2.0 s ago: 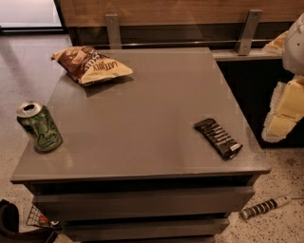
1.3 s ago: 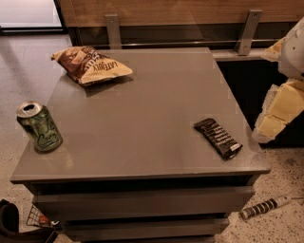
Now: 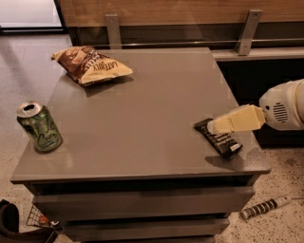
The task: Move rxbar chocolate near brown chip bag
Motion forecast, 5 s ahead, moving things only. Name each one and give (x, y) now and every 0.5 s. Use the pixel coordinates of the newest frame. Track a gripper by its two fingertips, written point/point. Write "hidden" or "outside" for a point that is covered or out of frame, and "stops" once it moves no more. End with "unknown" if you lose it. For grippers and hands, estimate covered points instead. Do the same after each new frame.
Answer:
black rxbar chocolate bar: (218, 138) (218, 138) (218, 138) (218, 138) (218, 138) (218, 138) (218, 138) (220, 137) (224, 134) stops
robot gripper with yellow fingers: (209, 127)/(261, 100) (208, 123)/(261, 99) (203, 128)/(256, 109) (201, 140)/(256, 119) (197, 147)/(254, 127) (194, 150)/(251, 131) (196, 147)/(250, 131) (209, 142)/(243, 132) (220, 139)/(237, 134) stops

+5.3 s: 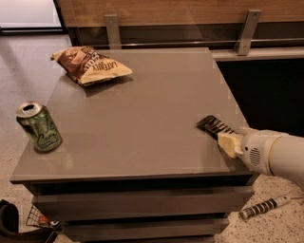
black rxbar chocolate bar: (223, 133) (222, 133) (222, 133) (221, 133) (218, 132) stops
robot gripper with yellow fingers: (219, 139)/(236, 133) (219, 138)/(236, 133) (219, 138)/(236, 132) (218, 138)/(236, 132) (206, 141)/(236, 131) (194, 147)/(241, 130) (191, 149)/(242, 129) (192, 149)/(242, 128) (192, 149)/(243, 128) (193, 150)/(243, 127) (202, 153)/(251, 126)

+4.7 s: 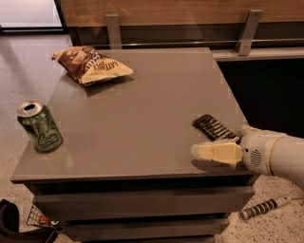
black rxbar chocolate bar: (217, 132) (217, 132) (217, 132) (217, 132) (217, 132) (216, 132) (214, 131) (207, 134) (199, 137) (204, 130) (209, 124)
robot gripper with yellow fingers: (193, 150)/(243, 127) (206, 154)/(256, 126) (215, 155)/(264, 123) (208, 154)/(257, 122) (197, 155)/(245, 122) (194, 154)/(240, 124) (198, 143)/(234, 124) (197, 143)/(222, 127) (196, 144)/(209, 131) (200, 137)/(214, 124) (205, 131)/(218, 118)

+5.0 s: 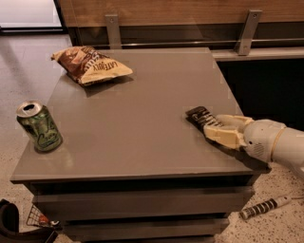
black rxbar chocolate bar: (209, 124) (226, 108) (239, 94) (231, 75) (223, 57) (202, 53) (178, 51) (157, 53) (141, 64) (140, 69) (139, 70)
robot gripper with yellow fingers: (205, 131)/(218, 118) (223, 114)/(235, 102) (237, 99)/(249, 86) (229, 80)/(242, 67) (221, 60)/(234, 47) (199, 56)/(213, 44) (174, 54)/(187, 43) (153, 55)/(166, 45) (138, 65)/(150, 56) (136, 70)/(148, 61) (135, 72)/(147, 63)

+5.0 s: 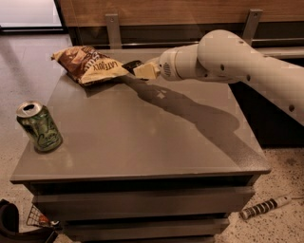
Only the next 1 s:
black rxbar chocolate bar: (139, 70) (143, 74) (146, 87)
robot gripper with yellow fingers: (135, 72)/(147, 63) (134, 72)/(153, 61) (126, 76)/(160, 59)

